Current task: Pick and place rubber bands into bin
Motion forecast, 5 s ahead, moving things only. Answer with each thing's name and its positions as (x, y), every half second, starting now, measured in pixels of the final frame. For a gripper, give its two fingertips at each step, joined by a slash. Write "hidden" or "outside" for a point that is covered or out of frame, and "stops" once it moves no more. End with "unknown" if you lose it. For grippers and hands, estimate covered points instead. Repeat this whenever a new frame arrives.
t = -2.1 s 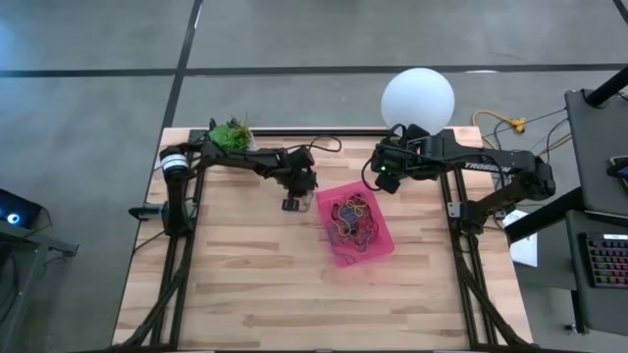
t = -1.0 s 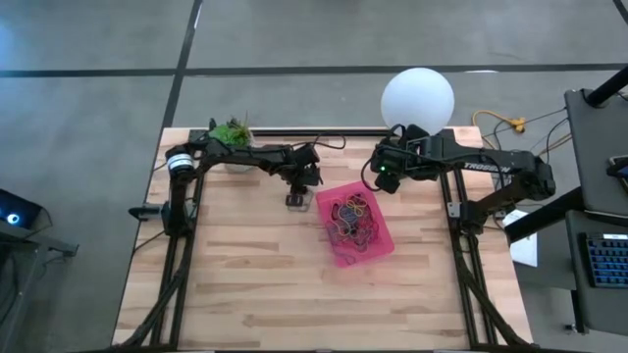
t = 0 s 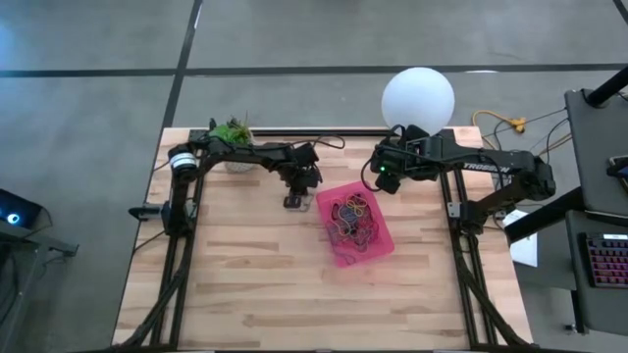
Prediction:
dark rubber band: (300, 201) (299, 205) (300, 209) hidden hidden hidden hidden hidden hidden (303, 246) (302, 248)
robot's left gripper: (304, 202)/(304, 202) (302, 209)/(302, 209) (303, 205)/(303, 205) (304, 210)/(303, 213) (305, 204)/(303, 212) (302, 217)/(301, 224) (302, 231)/(300, 237) (303, 225)/(302, 233) (299, 245)/(297, 252) (297, 247)/(297, 253) (297, 251)/(296, 254)

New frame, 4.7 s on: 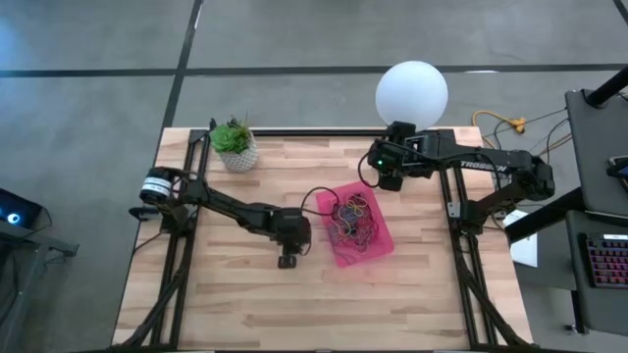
dark rubber band: (303, 246) (301, 249) (304, 251) (310, 212) hidden hidden (339, 209) stops
robot's left gripper: (297, 250)/(296, 255) (297, 252)/(296, 254) (305, 241)/(305, 242) (314, 188)/(314, 188) (344, 180)/(344, 180) (350, 210)/(350, 214) (341, 171)/(341, 186) (311, 168)/(314, 183) (279, 180)/(281, 195) (264, 214)/(258, 228) (260, 224)/(250, 237)
robot's right gripper: (385, 158)/(388, 145) (384, 157)/(387, 145) (381, 156)/(385, 144) (381, 156)/(386, 144) (385, 160)/(391, 149) (390, 163)/(398, 153) (381, 166)/(387, 155) (360, 195)/(365, 183) (358, 221)/(366, 214) (344, 257)/(346, 246) (349, 257)/(345, 247)

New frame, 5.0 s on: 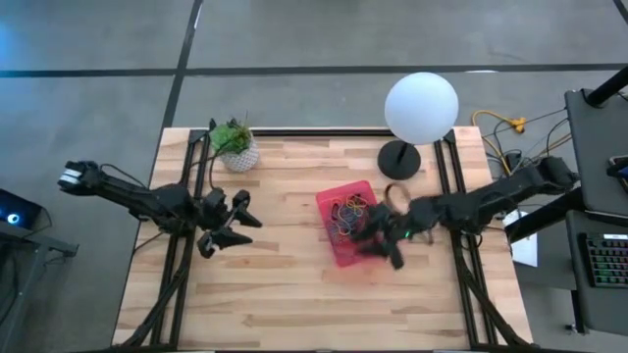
robot's left gripper: (260, 224)/(250, 237) (244, 201)/(239, 214) (240, 202)/(235, 215) (250, 208)/(248, 220) (254, 211)/(252, 222) (255, 212)/(254, 224) (255, 212)/(254, 224) (248, 197)/(247, 208) stops
robot's right gripper: (349, 257)/(345, 247) (393, 216)/(390, 206) (398, 216)/(395, 206) (393, 223)/(391, 214) (391, 225)/(390, 216) (391, 225)/(390, 215) (392, 220)/(391, 211) (398, 207)/(396, 198) stops

